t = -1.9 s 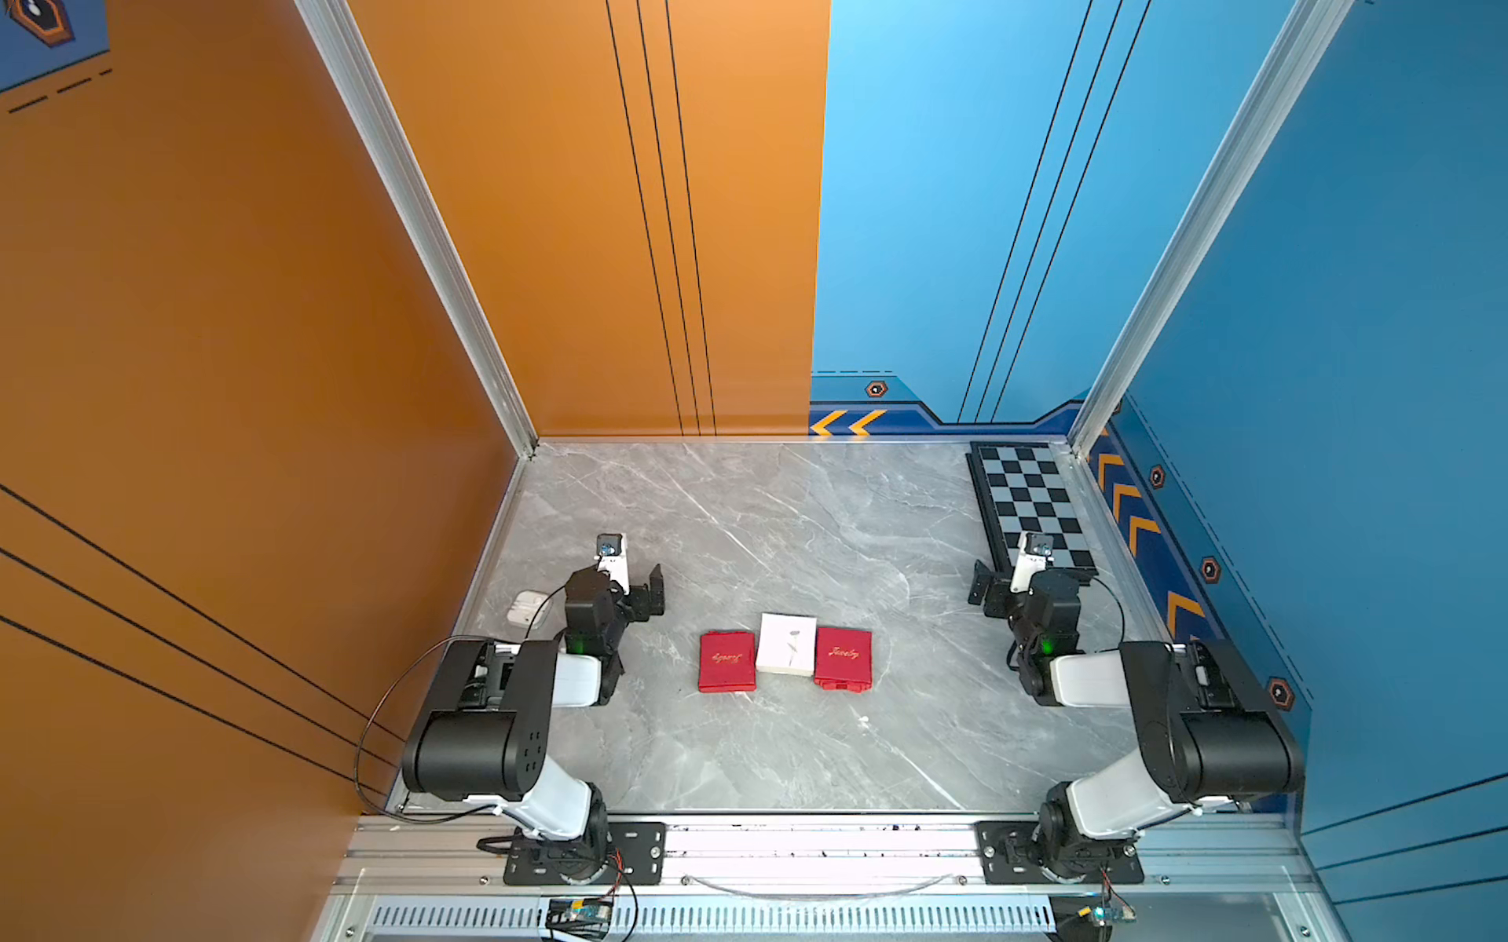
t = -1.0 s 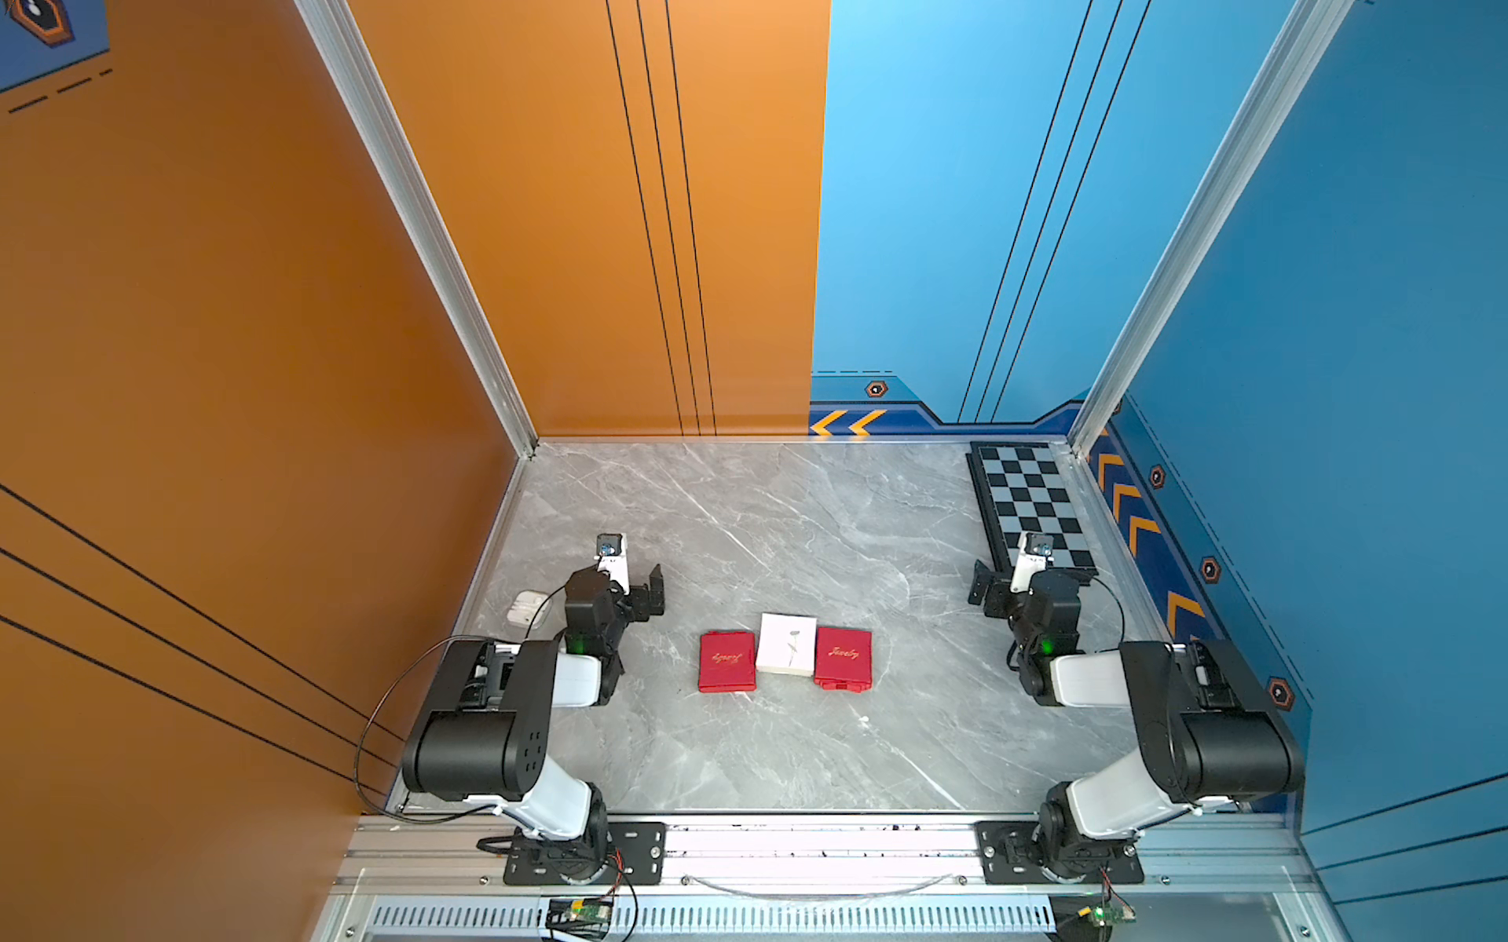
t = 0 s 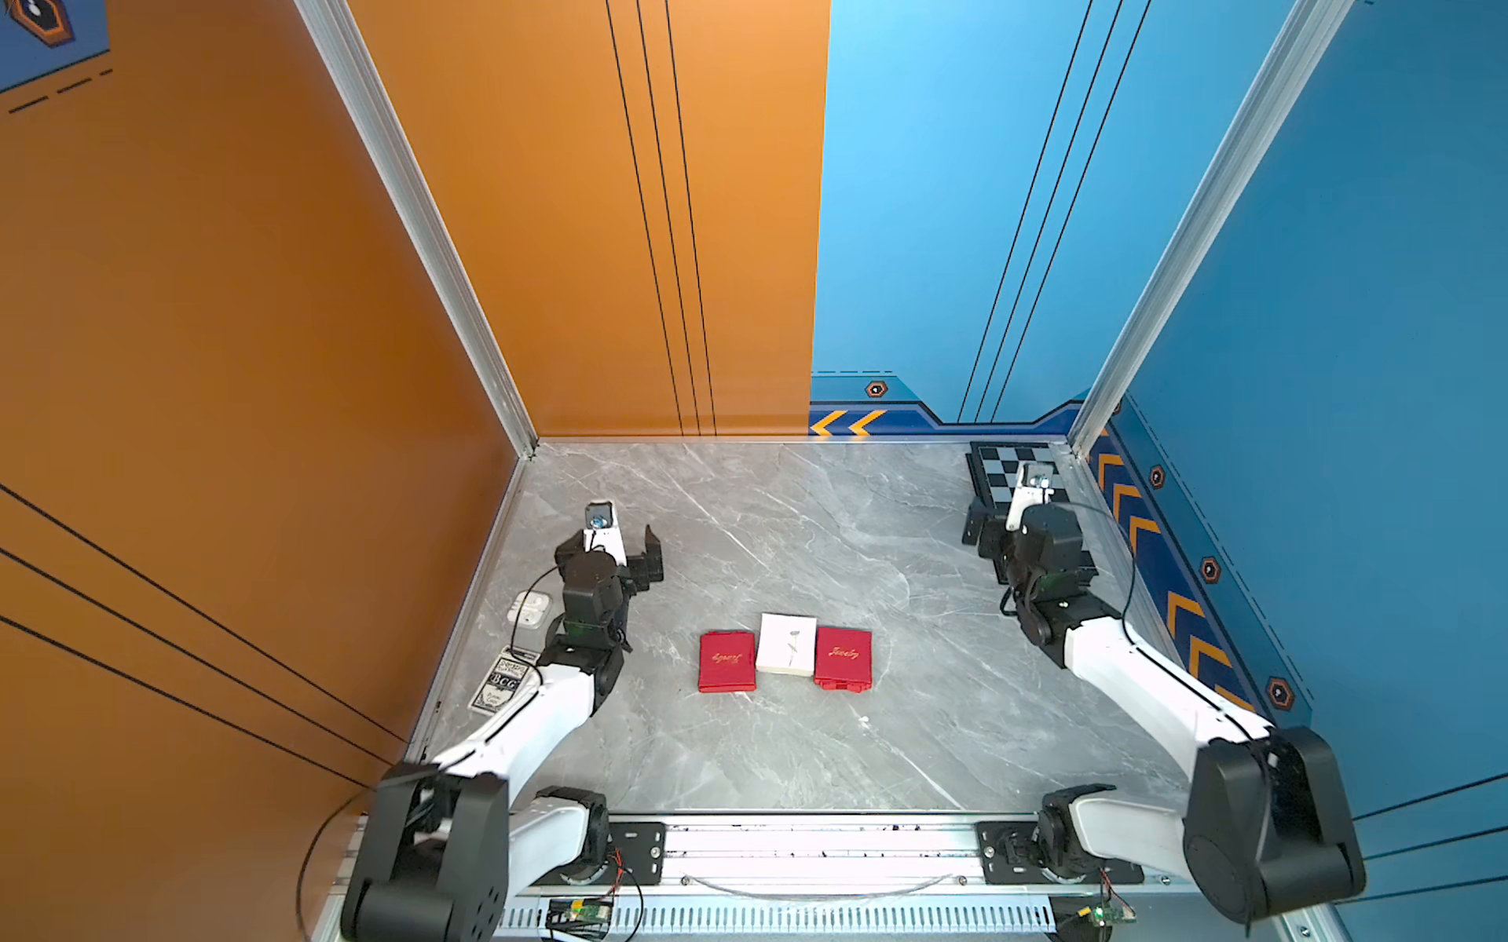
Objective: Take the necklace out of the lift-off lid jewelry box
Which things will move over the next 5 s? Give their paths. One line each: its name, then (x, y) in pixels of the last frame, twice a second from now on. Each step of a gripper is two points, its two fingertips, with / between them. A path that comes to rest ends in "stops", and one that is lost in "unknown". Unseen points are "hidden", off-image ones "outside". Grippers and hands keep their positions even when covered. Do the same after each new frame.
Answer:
robot's left gripper: (585, 535)/(647, 532) (618, 507)/(686, 505) (636, 537)/(700, 535) (640, 540)/(704, 538) (644, 540)/(708, 540) (651, 541)/(714, 542) (663, 540)/(725, 540) (669, 540)/(731, 541) stops
robot's right gripper: (976, 504)/(1039, 510) (870, 549)/(930, 550) (828, 635)/(888, 631) (816, 642)/(874, 638) (812, 643)/(869, 638) (819, 647)/(872, 642) (823, 648)/(874, 639) (828, 658)/(883, 638) (828, 658)/(879, 640) (832, 668)/(883, 650) (833, 669)/(881, 653)

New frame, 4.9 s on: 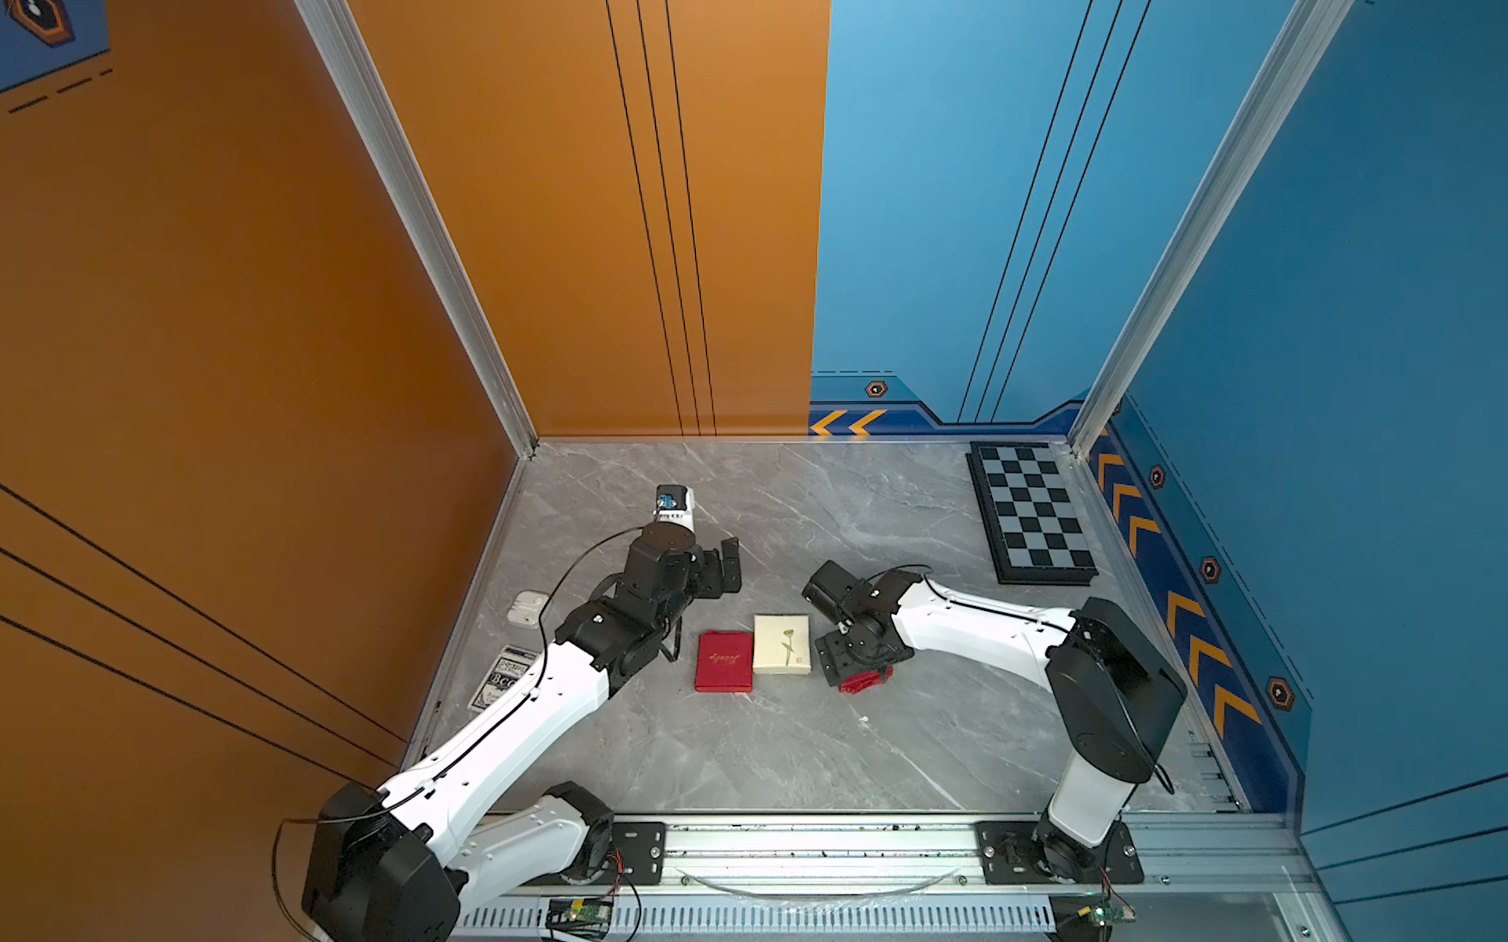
red jewelry box lid: (860, 657) (865, 643) (873, 617) (877, 599) (870, 611) stops
red jewelry box base: (860, 662) (865, 648) (873, 621) (877, 603) (869, 616) (867, 619) stops
robot's left gripper: (675, 541)/(736, 542) (676, 540)/(738, 542) (724, 566)/(777, 586) (806, 612)/(840, 666) (823, 599)/(856, 657) stops
robot's right gripper: (833, 670)/(881, 653) (838, 654)/(886, 641) (860, 610)/(908, 601) (856, 610)/(902, 596) (847, 622)/(893, 606) (845, 626)/(889, 608) stops

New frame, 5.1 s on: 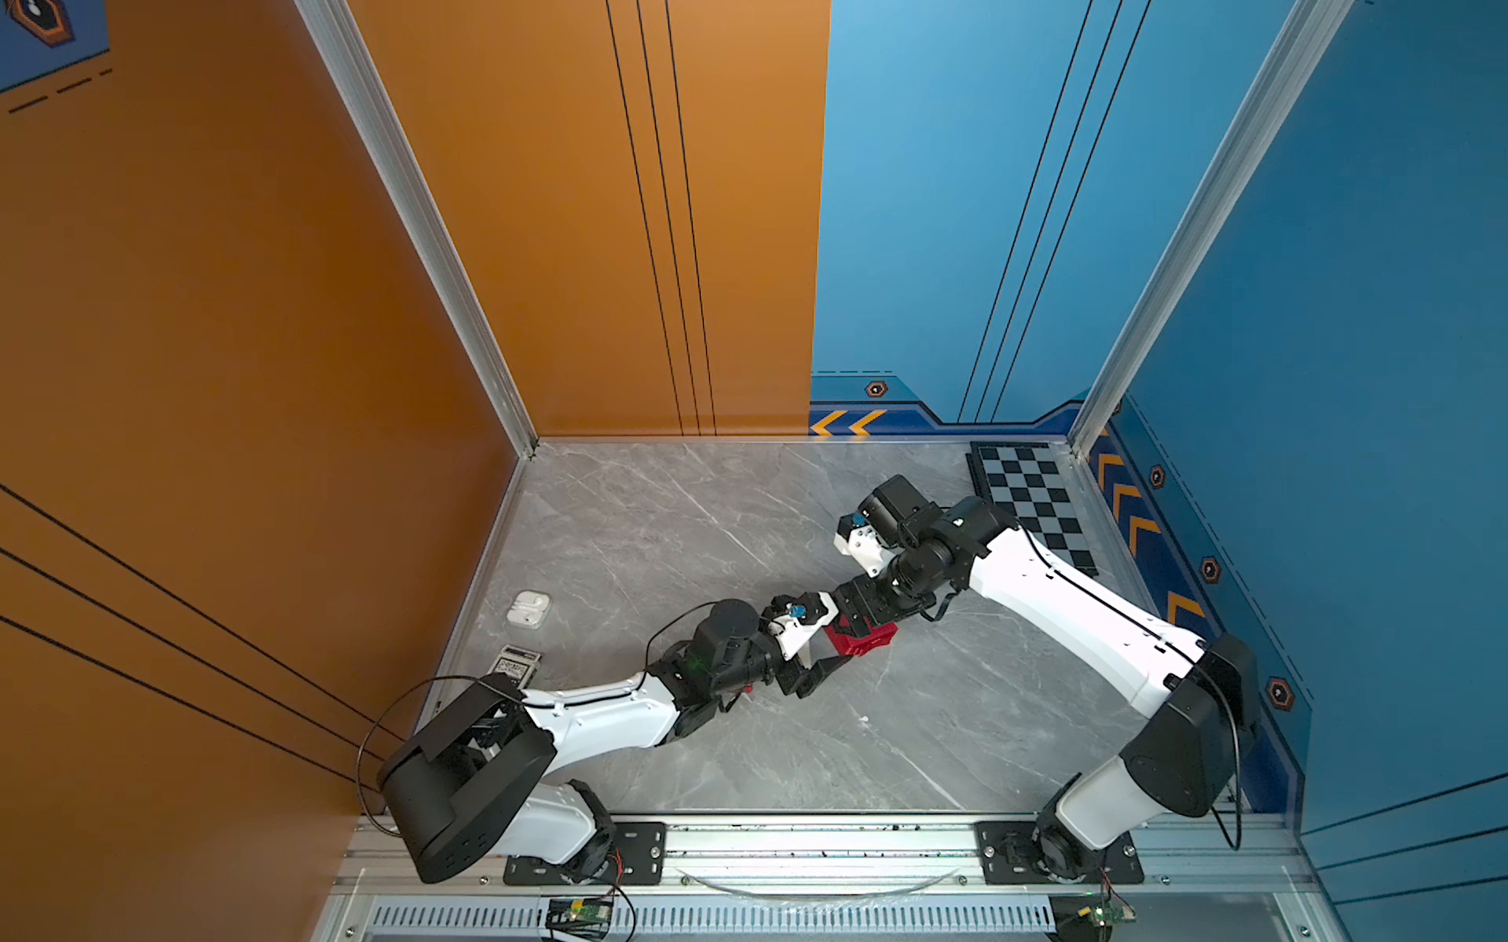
red jewelry box lid: (860, 619) (858, 615) (858, 607) (875, 562) (880, 565) (875, 581) stops
red jewelry box base: (858, 624) (855, 619) (853, 619) (846, 621) (834, 617) stops
robot's left gripper: (825, 610)/(851, 656) (825, 607)/(851, 653) (821, 608)/(847, 654) (818, 611)/(844, 657) (801, 609)/(829, 654) stops
robot's right gripper: (835, 629)/(878, 611) (838, 620)/(879, 607) (842, 606)/(881, 600) (855, 544)/(896, 544) (858, 567)/(901, 567) (851, 583)/(898, 584) (858, 548)/(902, 548) (853, 571)/(874, 569) (838, 601)/(851, 598) (835, 603)/(845, 601) (838, 602)/(838, 602)

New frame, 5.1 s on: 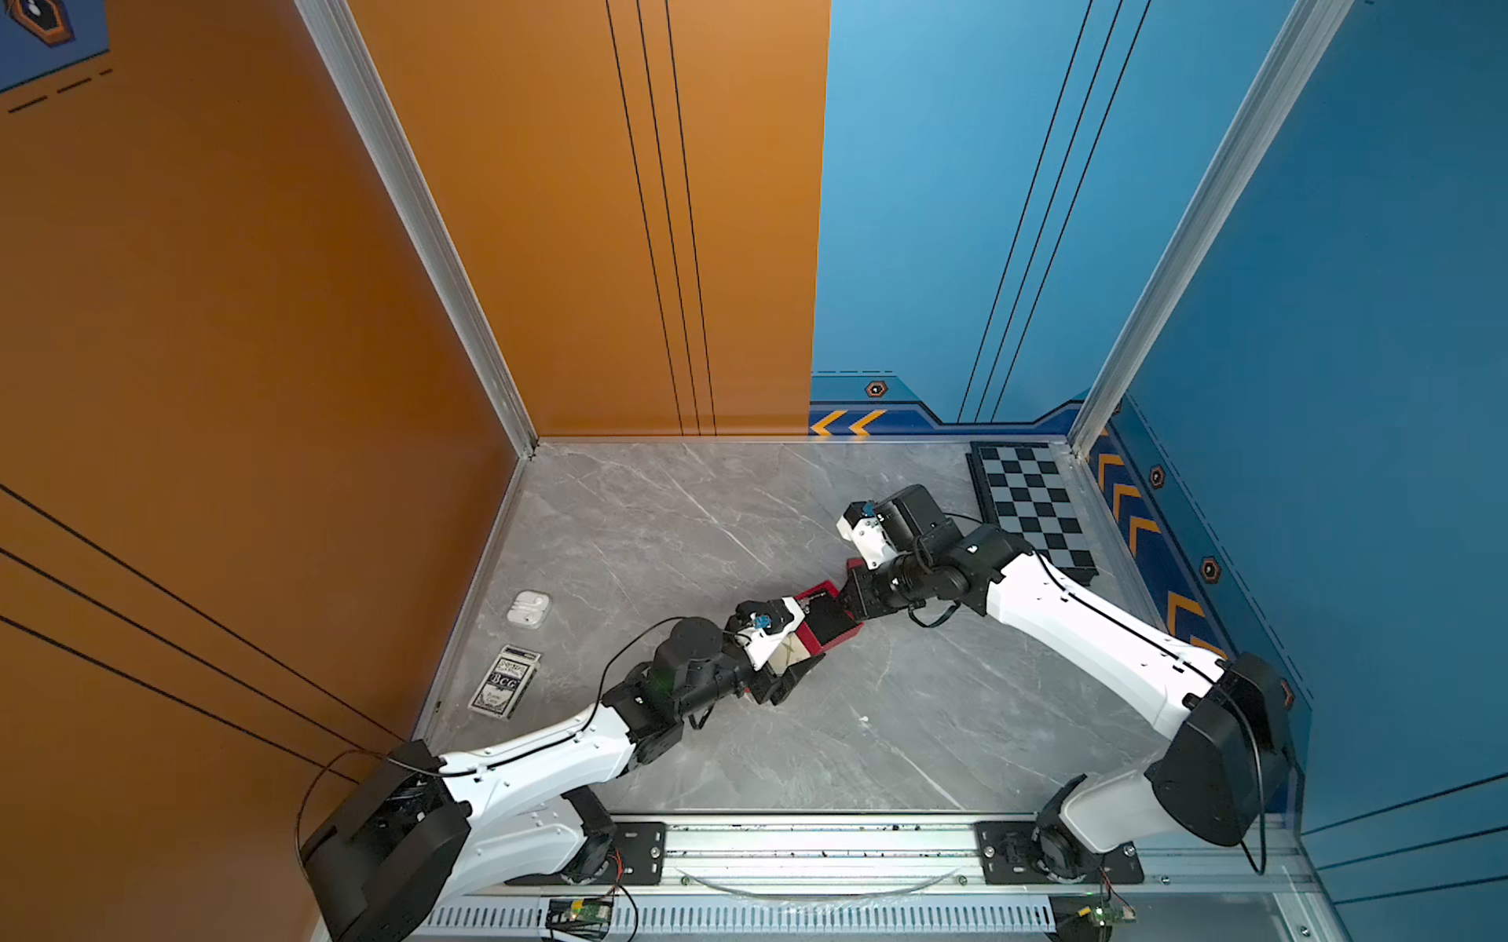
red jewelry box base: (825, 617) (829, 612) (858, 624) (856, 636) (854, 648) stops
black foam insert: (825, 617) (829, 610) (858, 622) (856, 634) (854, 646) (853, 650) (853, 650) (853, 649) (852, 646) (851, 636) (854, 612)
thin silver necklace: (808, 608) (815, 601) (844, 610) (843, 622) (842, 634) hidden hidden hidden hidden hidden hidden
robot's left gripper: (792, 610)/(822, 654) (787, 604)/(823, 655) (760, 590)/(807, 633) (736, 579)/(790, 609) (738, 581)/(791, 612) (739, 581)/(791, 612) (739, 581)/(791, 612) (740, 582)/(790, 612) (741, 585)/(787, 613) (743, 577)/(789, 605) (768, 580)/(806, 603)
robot's right gripper: (838, 602)/(838, 602) (849, 600)/(849, 600) (880, 615)/(880, 615) (884, 637)/(884, 637) (874, 646)/(876, 646) (863, 636)/(875, 635) (844, 642)/(862, 640) (840, 648)/(861, 645) (842, 651)/(852, 649) (846, 638)/(852, 638) (853, 613)/(858, 613)

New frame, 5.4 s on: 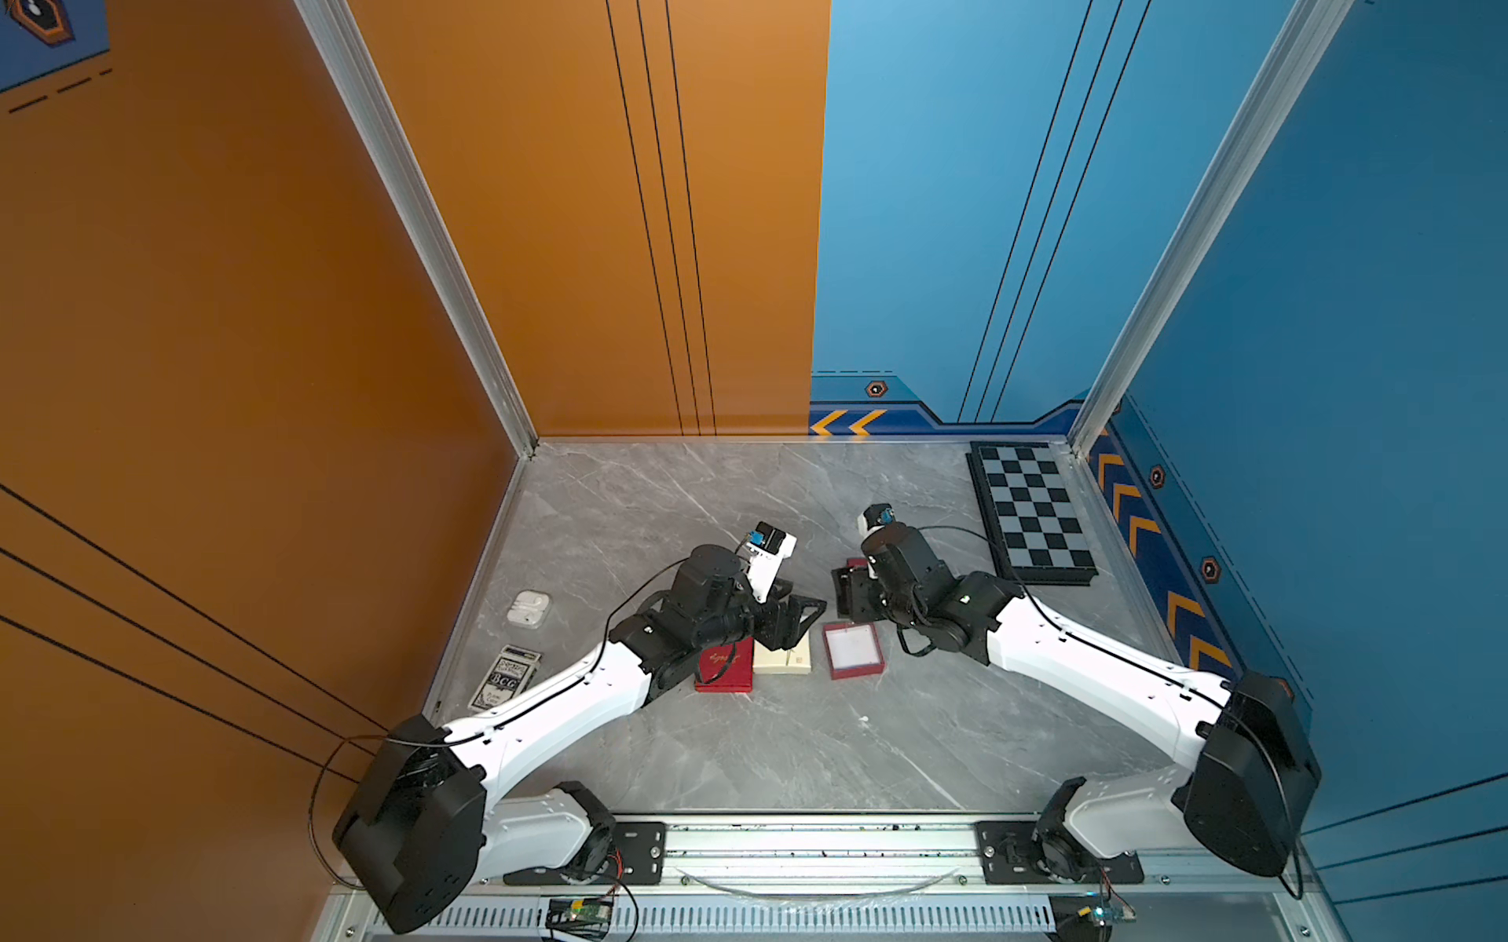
black foam insert: (855, 593) (840, 587) (825, 581) (818, 578) (815, 577) (813, 575) (808, 579) (811, 579) (816, 584) (822, 588) (832, 601)
thin silver necklace: (846, 579) (834, 574) (822, 569) (817, 568) (815, 568) (813, 568) (808, 570) (811, 568) (815, 564) (820, 561) (822, 553)
robot's left gripper: (793, 587)/(823, 606) (814, 591)/(838, 606) (819, 591)/(832, 598) (821, 592)/(822, 592) (818, 593)/(819, 593) (817, 592)/(817, 592) (817, 593)/(817, 594) (816, 593)/(817, 594) (816, 593)/(817, 593) (821, 599)/(822, 600) (832, 614)/(833, 615)
robot's right gripper: (851, 583)/(857, 583) (829, 565)/(835, 565) (818, 573)/(823, 572) (813, 573)/(824, 570) (811, 571)/(827, 567) (808, 576)/(831, 570) (806, 575)/(821, 571) (815, 561)/(818, 560) (817, 559)/(818, 559) (813, 537)/(814, 537) (815, 522)/(816, 521)

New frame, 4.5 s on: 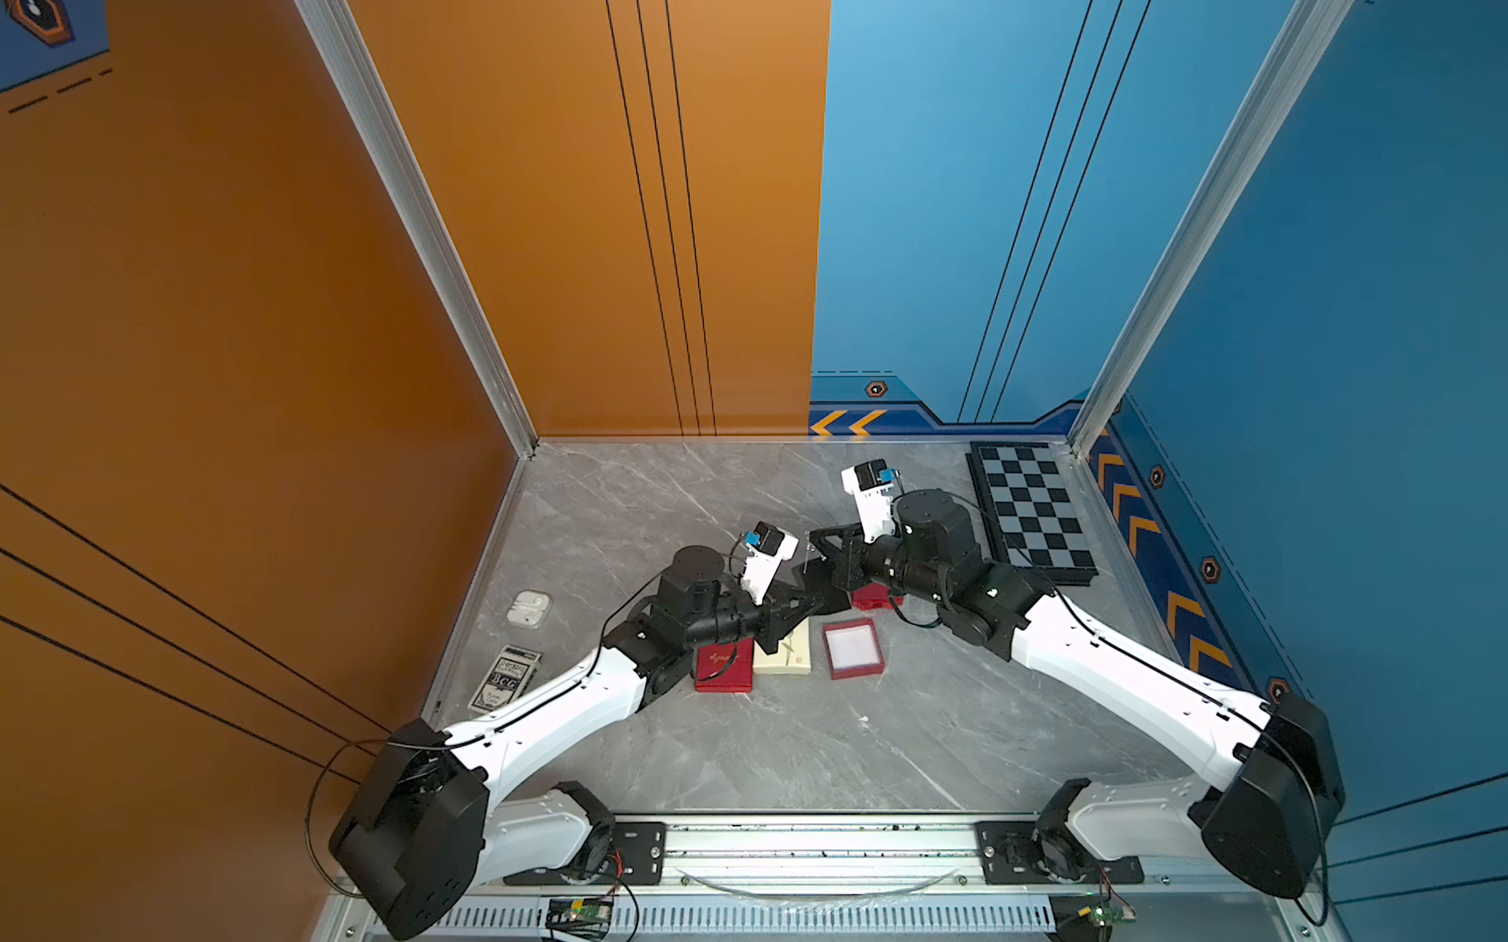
black foam insert: (822, 589) (833, 602) (846, 620) (851, 630) (818, 607) (764, 582) (744, 579) (740, 577) (747, 579) (765, 571) (793, 547)
thin silver necklace: (820, 560) (822, 552) (823, 535) (837, 514) (833, 509) (821, 519) (822, 514) (841, 497) (854, 495) stops
robot's left gripper: (822, 600)/(823, 601) (833, 616)/(834, 617) (846, 637)/(846, 638) (852, 645)/(852, 646) (831, 634)/(832, 635) (763, 597)/(764, 597) (746, 595)/(747, 596) (744, 594)/(745, 595) (749, 595)/(750, 596) (767, 589)/(768, 589) (795, 560)/(796, 561)
robot's right gripper: (812, 536)/(814, 536) (815, 521)/(816, 520) (819, 501)/(819, 501) (838, 474)/(839, 473) (832, 470)/(833, 470) (818, 496)/(819, 496) (819, 488)/(820, 488) (844, 459)/(845, 459) (866, 462)/(868, 463) (867, 472)/(882, 476) (846, 503)/(870, 506)

